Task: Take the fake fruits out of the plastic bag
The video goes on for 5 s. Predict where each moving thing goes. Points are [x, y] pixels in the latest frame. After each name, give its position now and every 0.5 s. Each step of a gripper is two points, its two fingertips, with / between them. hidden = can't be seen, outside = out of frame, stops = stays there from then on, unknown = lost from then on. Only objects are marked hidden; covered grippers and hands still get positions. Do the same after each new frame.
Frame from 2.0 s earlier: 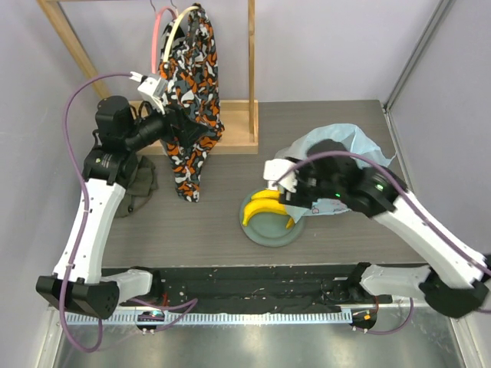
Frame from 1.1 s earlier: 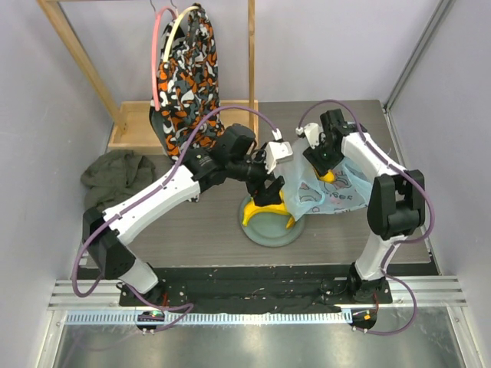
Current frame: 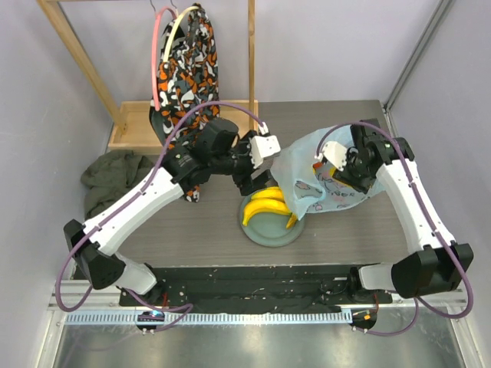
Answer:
light blue plastic bag: [328, 170] [330, 169] [332, 167] [332, 167] [332, 167] [332, 168] [328, 171] [322, 170] [320, 154] [322, 157] [324, 159]
oblong yellow mango: [331, 173] [331, 185] [260, 228] stops
small orange pumpkin: [319, 167] hidden hidden hidden hidden hidden hidden [318, 159] hidden [341, 162] [346, 160]
robot's left gripper: [258, 160]/[267, 185] [228, 146]/[241, 168] [195, 133]/[214, 151] [186, 136]/[206, 152] [187, 134]/[207, 149] [192, 134]/[211, 148] [200, 140]/[217, 152] [228, 146]/[243, 159] [239, 155]/[253, 170] [238, 154]/[252, 169] [236, 152]/[250, 168]
robot's right gripper: [358, 188]/[363, 177] [348, 190]/[348, 176] [268, 230]/[262, 219] [267, 226]/[262, 215] [267, 227]/[259, 210] [266, 206]/[261, 186] [327, 168]/[330, 162] [317, 161]/[328, 151] [304, 153]/[317, 145] [319, 151]/[323, 148] [327, 166]/[336, 158]

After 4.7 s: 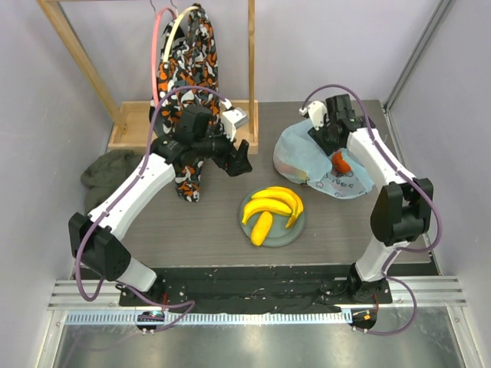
light blue plastic bag: [323, 159] [325, 161] [330, 162] [334, 163] [335, 165] [336, 167] [334, 169] [334, 171] [337, 169] [340, 166] [343, 165]
small orange pumpkin: [341, 162] [350, 160] [356, 161] [357, 162] hidden [360, 171] [351, 169] [347, 166] [350, 164] [353, 163] [360, 163]
red-orange fruit: [287, 168] [287, 165] [291, 162] [296, 159] [298, 157] hidden hidden hidden hidden hidden [308, 157]
robot's right gripper: [325, 151]/[333, 143] [329, 163]/[341, 152] [339, 164]/[351, 151] [350, 174]/[363, 159] [359, 166]/[363, 160] [358, 150]/[365, 144] [346, 159]/[359, 149] [332, 166]/[346, 159] [343, 169]/[361, 162] [341, 167]/[362, 159] [348, 163]/[361, 157]

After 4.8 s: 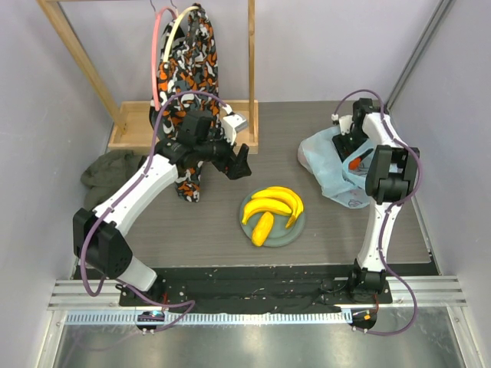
small orange pumpkin: [355, 162] [365, 164] hidden hidden [275, 225] [275, 225] hidden hidden [278, 230] [280, 229] [279, 226]
robot's left gripper: [236, 158]/[251, 172] [237, 156]/[252, 170] [237, 153]/[252, 168] [226, 147]/[242, 165] [208, 142]/[227, 159] [204, 142]/[223, 158] [206, 143]/[224, 159] [207, 142]/[225, 158] [204, 146]/[222, 161] stops
robot's right gripper: [345, 166]/[357, 161] [358, 164]/[372, 155] [334, 192]/[338, 174] [293, 226]/[288, 208] [279, 231]/[272, 215] [282, 235]/[272, 212] [280, 227]/[274, 198] [281, 246]/[273, 222] [281, 235]/[272, 220] [290, 239]/[284, 225] [282, 229]/[279, 216]

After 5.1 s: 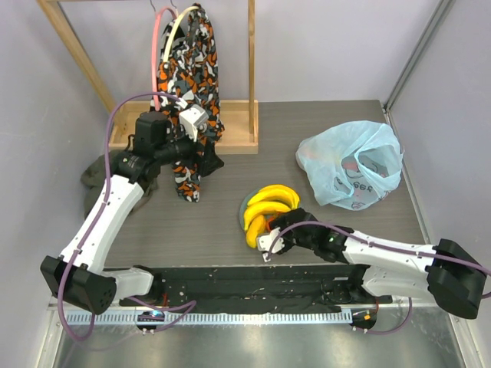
light blue plastic bag: [351, 163] [351, 163] [351, 163] [349, 165] [347, 167] [347, 161] [342, 170] [339, 170] [341, 171] [340, 174] [347, 168]
robot's left gripper: [205, 148]/[223, 162] [206, 149]/[224, 164] [209, 149]/[226, 163] [249, 164]/[262, 181] [267, 167]/[278, 188] [291, 174]/[296, 206] [312, 163]/[315, 194] [310, 164]/[307, 185] [295, 160]/[295, 160] [300, 162]/[300, 162] [303, 163]/[303, 163]
robot's right gripper: [281, 229]/[278, 216] [289, 244]/[282, 218] [296, 216]/[300, 186] [329, 173]/[338, 167] [341, 188]/[350, 184] [332, 165]/[332, 165] [311, 164]/[311, 164] [312, 162]/[312, 162] [328, 175]/[338, 174] [334, 183]/[339, 181] [364, 188]/[374, 184]

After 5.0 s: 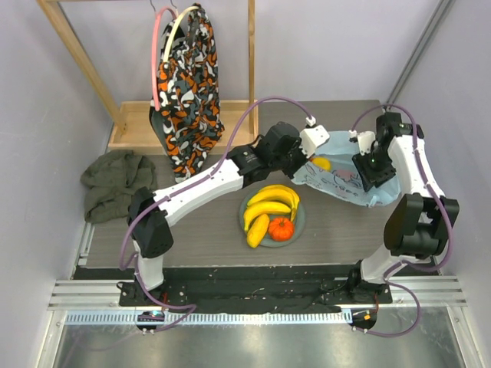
light blue plastic bag: [348, 169] [347, 159] [333, 181] [332, 180] [329, 185] [337, 175] [355, 192] [355, 186] [349, 174] [348, 160] [346, 160]
round yellow lemon: [321, 165] [318, 167] [317, 168] [316, 169] [315, 168] [321, 169] [342, 181] [344, 178] [338, 168] [334, 159] [336, 157]
red-orange fruit: hidden [305, 156] [303, 159] [302, 158] [302, 157] [310, 160] [327, 171] [331, 164] [325, 160] hidden hidden
robot's left gripper: [303, 162]/[303, 163] [300, 159]/[300, 160] [300, 161]/[301, 162] [296, 158]/[296, 158] [300, 161]/[300, 162] [303, 162]/[303, 162] [314, 166]/[314, 167] [324, 153]/[324, 153] [326, 152]/[326, 152] [328, 163]/[328, 164] [328, 167]/[328, 167]
robot's right gripper: [365, 189]/[374, 185] [346, 166]/[354, 159] [314, 162]/[318, 160] [309, 153]/[315, 150] [304, 157]/[314, 155] [365, 161]/[376, 162] [373, 173]/[391, 169] [335, 175]/[338, 173] [335, 162]/[343, 161] [318, 154]/[339, 152] [324, 162]/[340, 160]

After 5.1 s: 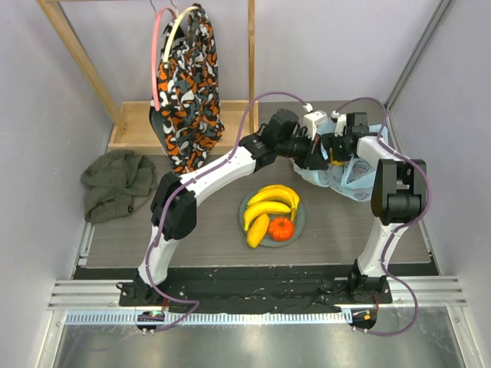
light blue plastic bag: [345, 160] [344, 159] [343, 166] [344, 170] [344, 171] [344, 171] [342, 172] [341, 173] stops
round yellow lemon: [337, 157] [339, 156] [304, 199] [275, 208] [268, 212] stops
robot's left gripper: [328, 167]/[328, 167] [316, 138]/[329, 148] [273, 115]/[291, 130] [239, 123]/[259, 139] [227, 123]/[247, 137] [233, 125]/[251, 137] [257, 135]/[272, 146] [330, 199]/[334, 220] [323, 186]/[328, 201] [328, 200]/[331, 212] [323, 206]/[327, 219]
robot's right gripper: [323, 161]/[341, 159] [337, 149]/[356, 140] [305, 213]/[310, 193] [271, 221]/[272, 202] [262, 221]/[262, 202] [262, 221]/[263, 196] [328, 156]/[348, 145] [335, 173]/[348, 175] [332, 169]/[344, 172] [337, 166]/[349, 170] [336, 165]/[348, 170]

